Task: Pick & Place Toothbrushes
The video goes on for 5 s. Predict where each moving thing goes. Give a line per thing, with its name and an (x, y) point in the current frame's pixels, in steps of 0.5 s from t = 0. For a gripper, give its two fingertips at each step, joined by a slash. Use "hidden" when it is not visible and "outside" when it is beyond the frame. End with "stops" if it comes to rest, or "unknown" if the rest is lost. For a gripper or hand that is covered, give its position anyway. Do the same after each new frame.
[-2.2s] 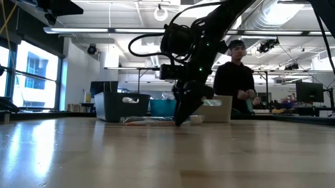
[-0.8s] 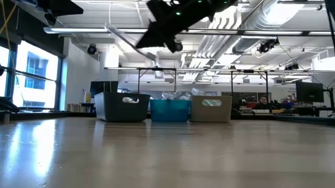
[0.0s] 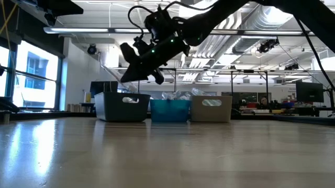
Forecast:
plastic-wrapped toothbrush: (119, 79) (114, 98) (114, 98) (114, 98) (114, 98) (114, 98) (117, 98) (126, 99) stops
dark grey bin: (122, 107) (122, 107) (122, 107) (122, 107) (122, 107) (123, 107) (125, 107) (131, 108) stops
robot's left gripper: (85, 13)/(85, 13) (85, 13)/(85, 13) (85, 13)/(85, 13) (85, 13)/(85, 13) (93, 25)/(93, 25) (97, 77)/(97, 77) (98, 104)/(98, 104) (105, 103)/(105, 103) (110, 82)/(110, 82) (128, 90)/(128, 90) (123, 106)/(123, 106)
robot's right gripper: (123, 78)/(123, 78) (123, 79)/(127, 81) (125, 39)/(128, 43) (147, 38)/(147, 38) (177, 38)/(177, 38) (202, 22)/(202, 22) (221, 12)/(221, 12) (225, 12)/(225, 12) (227, 19)/(227, 19) stops

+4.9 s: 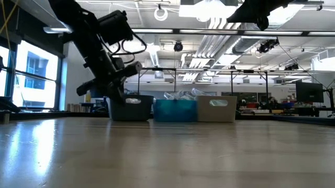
dark grey bin: (130, 108) (130, 108) (129, 108) (127, 108) (126, 108) stops
robot's left gripper: (126, 103)/(126, 103) (112, 107)/(112, 107) (129, 106)/(129, 106) (117, 108)/(117, 108) (112, 108)/(112, 108) (121, 98)/(121, 98) (117, 97)/(117, 97) (109, 99)/(109, 99) (146, 80)/(146, 80) (177, 97)/(177, 97) (172, 103)/(172, 103)
robot's right gripper: (227, 21)/(227, 22) (227, 22)/(227, 22) (227, 23)/(227, 23) (227, 23)/(227, 23) (227, 23)/(228, 23) (228, 23)/(228, 23) (228, 24)/(228, 24) (228, 24)/(228, 24) (229, 29)/(229, 29) stops

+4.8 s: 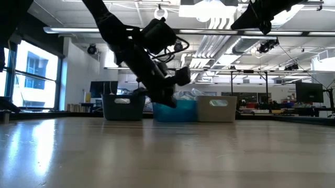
robot's left gripper: (177, 105)/(177, 105) (170, 101)/(170, 101) (180, 46)/(180, 46) (161, 21)/(161, 21) (159, 26)/(159, 26) (142, 22)/(142, 22) (123, 15)/(123, 15) (96, 12)/(96, 12) (78, 12)/(78, 12) (78, 16)/(78, 16) (87, 39)/(87, 39)
robot's right gripper: (231, 28)/(231, 28) (231, 28)/(231, 28) (243, 12)/(243, 12) (255, 12)/(255, 13) (255, 11)/(255, 11) outside outside outside outside outside (268, 18)/(268, 18)

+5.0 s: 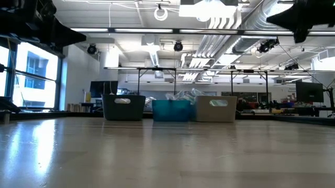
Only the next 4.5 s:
robot's left gripper: (87, 39)/(87, 39) (86, 37)/(86, 37) (86, 39)/(86, 39) (84, 34)/(84, 34) (86, 51)/(86, 51) (86, 53)/(86, 53) stops
robot's right gripper: (268, 18)/(268, 18) (255, 43)/(255, 43) (256, 57)/(256, 57) stops

